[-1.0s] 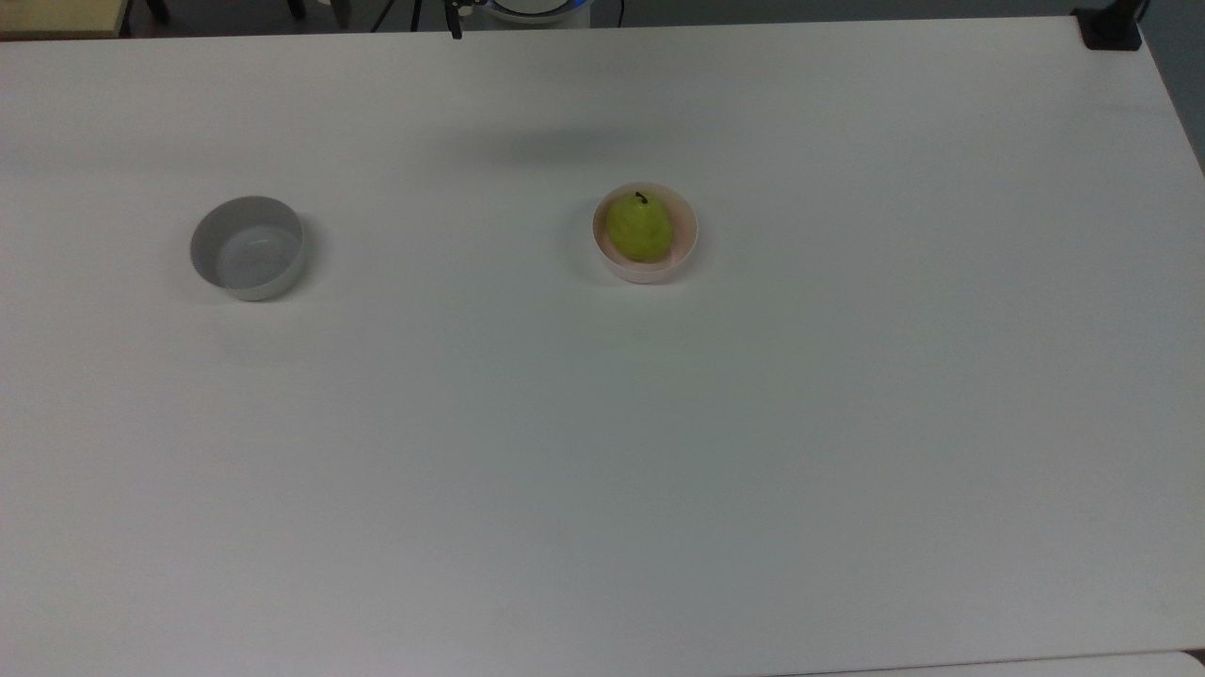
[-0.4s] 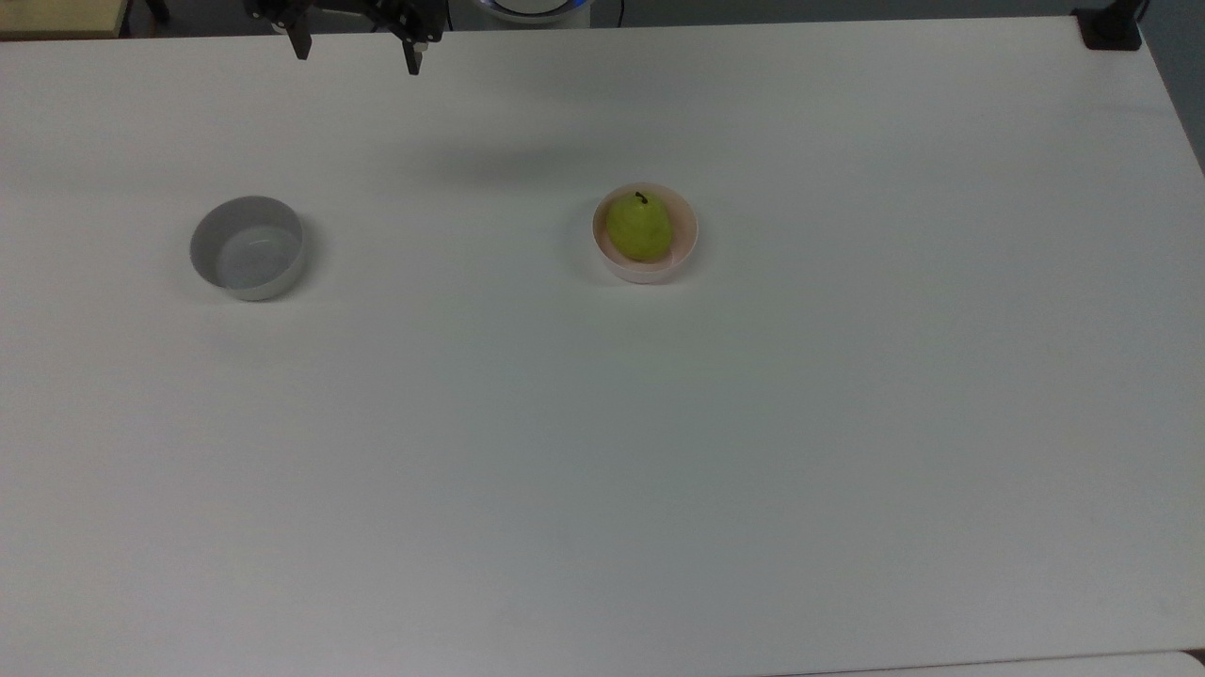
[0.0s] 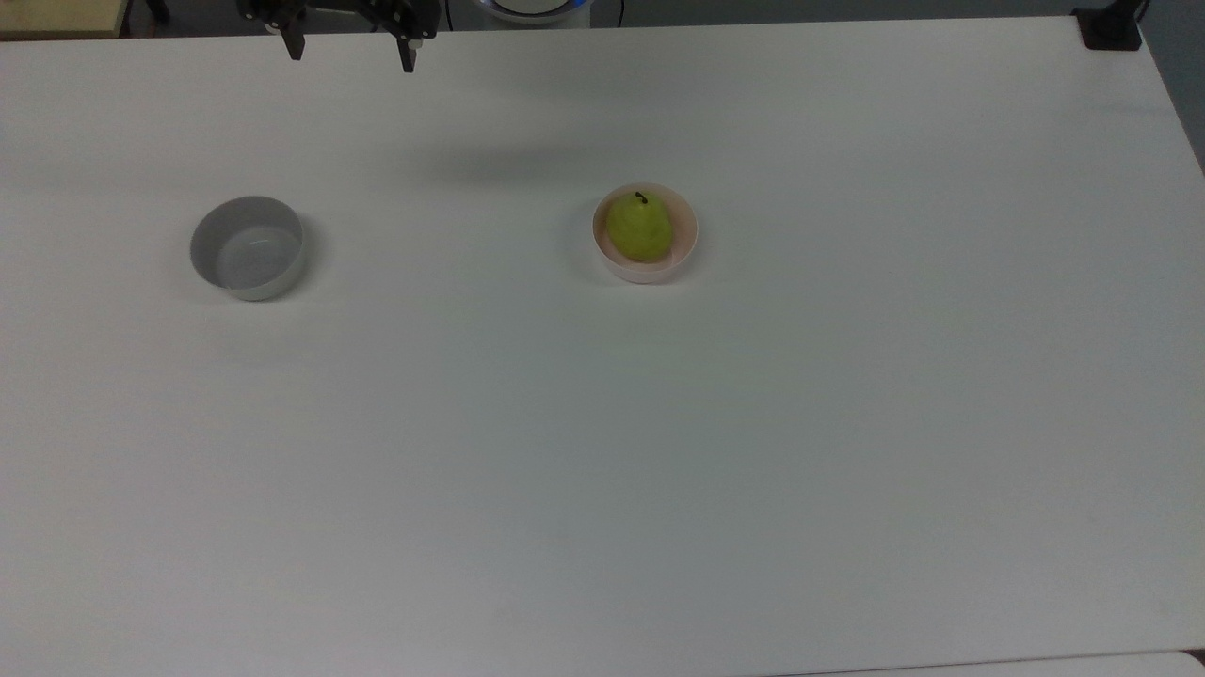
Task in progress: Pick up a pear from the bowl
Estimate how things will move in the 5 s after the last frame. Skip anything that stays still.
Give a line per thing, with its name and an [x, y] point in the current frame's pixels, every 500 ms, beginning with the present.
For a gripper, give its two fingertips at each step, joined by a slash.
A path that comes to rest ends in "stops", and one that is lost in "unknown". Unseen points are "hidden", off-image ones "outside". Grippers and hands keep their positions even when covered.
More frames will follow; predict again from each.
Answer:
green pear: [640, 228] [640, 228] [640, 228] [640, 228] [640, 228] [640, 228] [640, 228] [642, 201] [591, 145] [456, 116] [403, 138]
gripper: [309, 56]/[409, 68] [390, 80]/[490, 81] [567, 102]/[662, 83] [586, 202]/[670, 182] [620, 233]/[691, 208] [608, 245]/[674, 220] [614, 245]/[663, 224] [612, 223]/[665, 201] [576, 149]/[638, 128] [414, 128]/[485, 118] [361, 139]/[432, 132]

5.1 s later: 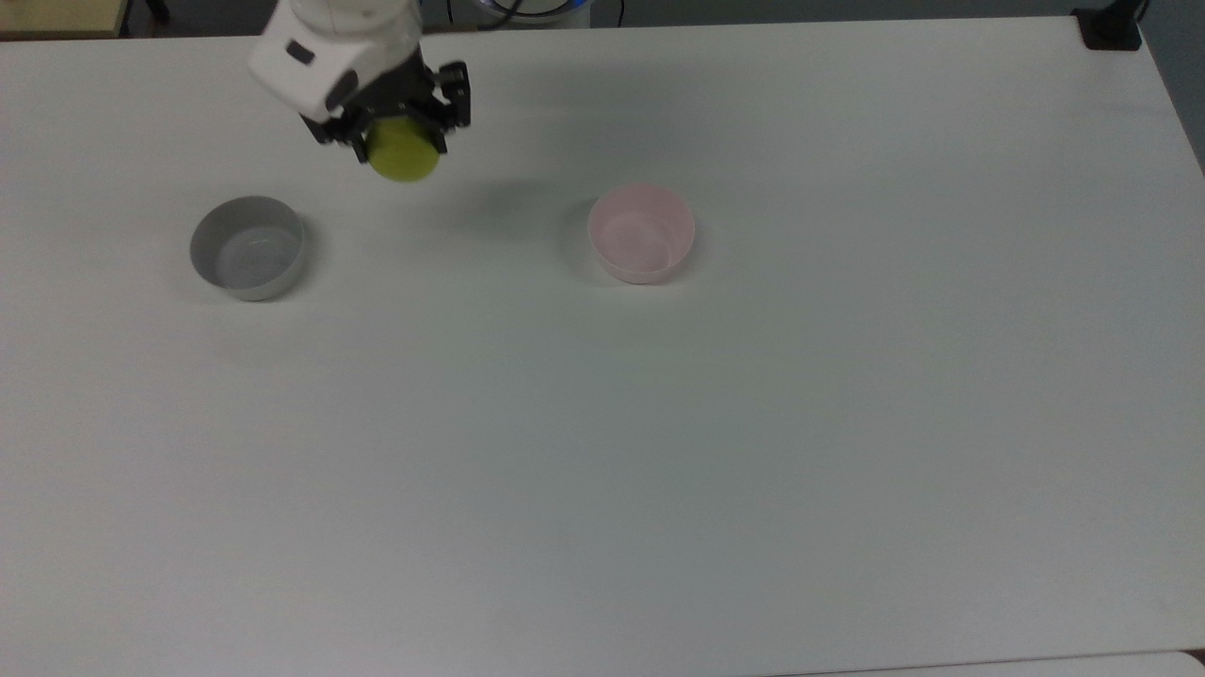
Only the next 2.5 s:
green pear: [403, 147] [445, 229] [453, 254] stops
gripper: [372, 160]/[441, 153] [417, 248]/[479, 238] [423, 267]/[481, 257] [412, 268]/[488, 255] [380, 218]/[468, 208] [314, 123]/[414, 128]

